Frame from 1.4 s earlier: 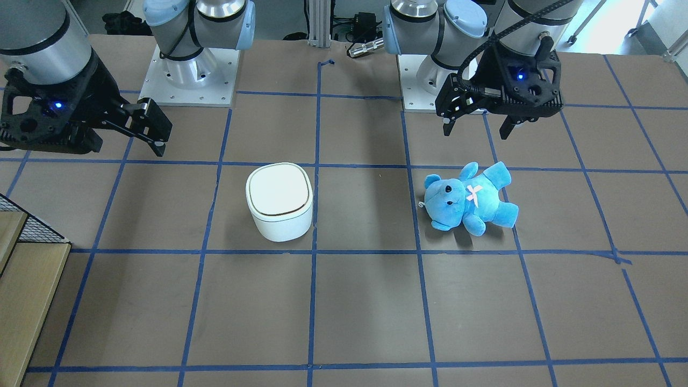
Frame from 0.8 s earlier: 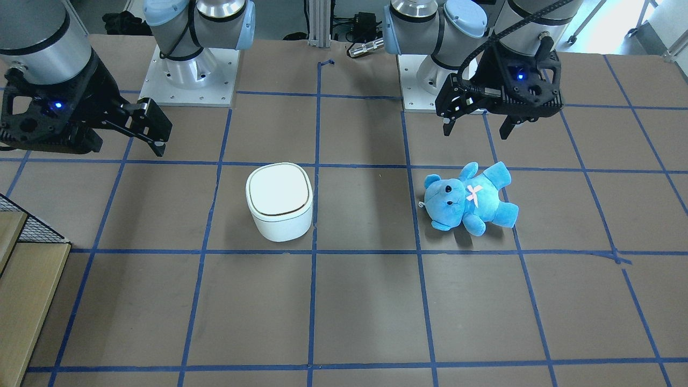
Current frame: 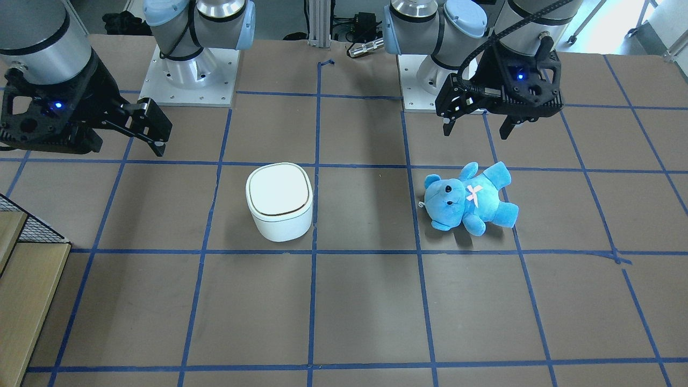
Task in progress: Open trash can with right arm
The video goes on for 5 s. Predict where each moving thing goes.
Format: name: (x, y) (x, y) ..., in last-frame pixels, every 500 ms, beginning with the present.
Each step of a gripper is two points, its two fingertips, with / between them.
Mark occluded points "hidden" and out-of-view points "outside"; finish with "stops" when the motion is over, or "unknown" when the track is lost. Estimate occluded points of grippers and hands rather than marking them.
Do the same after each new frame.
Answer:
white trash can lid: (278, 188) (278, 188) (278, 188) (278, 188) (278, 188) (278, 188) (278, 189) (278, 189) (279, 188) (281, 185) (291, 175)
robot's right gripper: (159, 150)/(101, 145) (171, 150)/(115, 143) (244, 145)/(226, 142) (255, 165)/(255, 165) (270, 169)/(270, 169) (272, 172)/(271, 172) (263, 180)/(263, 179) (264, 182)/(264, 182) (265, 181)/(265, 181) (267, 166)/(266, 166) (253, 151)/(253, 151)

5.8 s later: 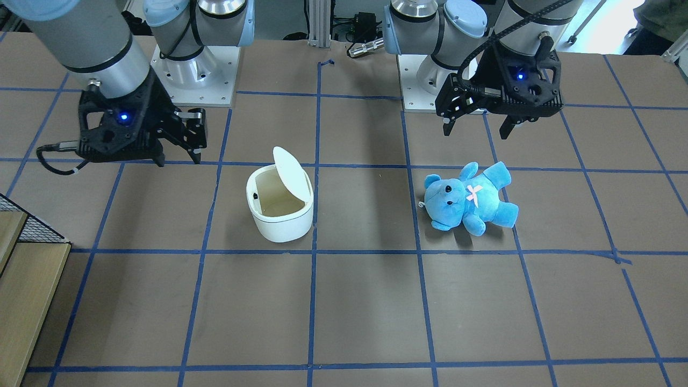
robot's right gripper: (183, 159)/(140, 163) (171, 156)/(113, 163) (170, 152)/(112, 159) (171, 144)/(113, 154) (166, 143)/(107, 152) (161, 147)/(103, 146) (162, 148)/(105, 145) stops

